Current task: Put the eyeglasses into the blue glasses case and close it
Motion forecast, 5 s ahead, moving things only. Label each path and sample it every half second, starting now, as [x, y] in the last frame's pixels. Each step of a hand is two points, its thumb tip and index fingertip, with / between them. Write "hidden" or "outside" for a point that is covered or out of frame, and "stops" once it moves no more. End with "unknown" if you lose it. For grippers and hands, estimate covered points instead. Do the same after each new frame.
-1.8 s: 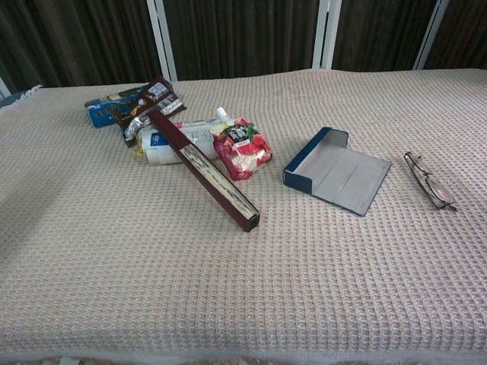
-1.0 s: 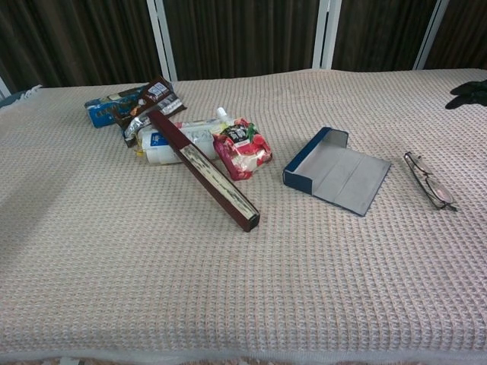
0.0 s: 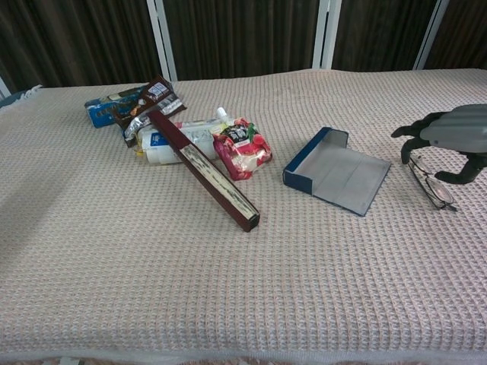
round wire-frame eyeglasses: [430, 181] [452, 184] [460, 186] [460, 186] [460, 184] [456, 181] [422, 156] [357, 141] [334, 149] [326, 157] [323, 160]
right robot hand: [436, 175]/[405, 162] [472, 176]/[439, 162] [477, 181]/[451, 166] [466, 184]/[450, 173] [461, 183]/[453, 176] [455, 179]/[454, 175] [423, 153]/[423, 150] [359, 136]/[361, 134] [336, 144]/[337, 140] [328, 152]/[327, 148] [323, 153]/[317, 148]

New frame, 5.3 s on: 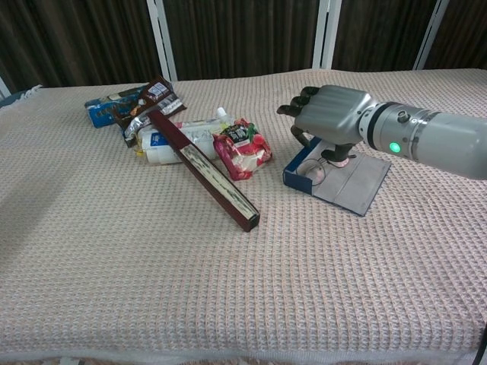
round wire-frame eyeglasses: [324, 163] [324, 163] [323, 163] [319, 162] [317, 161] [317, 161] [317, 161] [317, 161] [317, 161] [317, 161] [305, 157]
blue folding glasses case: [335, 171] [335, 171] [335, 171] [335, 171] [335, 171] [335, 171] [335, 171] [335, 171] [335, 171] [334, 170] [323, 163]
right robot hand: [322, 154]/[307, 145] [345, 157]/[302, 119] [340, 165]/[297, 127] [330, 165]/[288, 125] [326, 162]/[288, 122] [368, 160]/[333, 126] [385, 182]/[365, 163] [374, 187]/[363, 178] [376, 188]/[362, 176] [377, 189]/[361, 176] [366, 179]/[350, 165]

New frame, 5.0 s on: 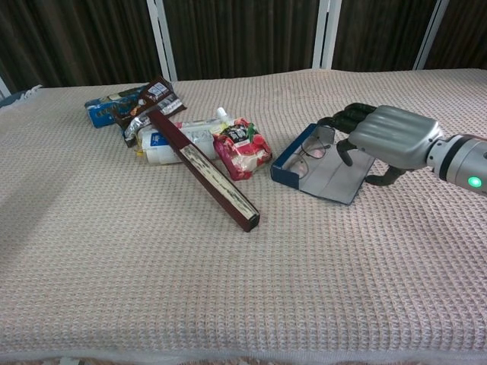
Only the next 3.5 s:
round wire-frame eyeglasses: [305, 157] [296, 154] [298, 154] [321, 162] [353, 180] [358, 184] hidden hidden
blue folding glasses case: [323, 163] [304, 157] [303, 156] [326, 162] [358, 181] [357, 183] [344, 177] [339, 173]
right robot hand: [366, 179]/[350, 165] [339, 154]/[332, 146] [329, 157]/[325, 149] [362, 167]/[361, 161] [390, 180]/[390, 175] [379, 174]/[378, 168] [354, 164]/[352, 158] [342, 159]/[339, 152]

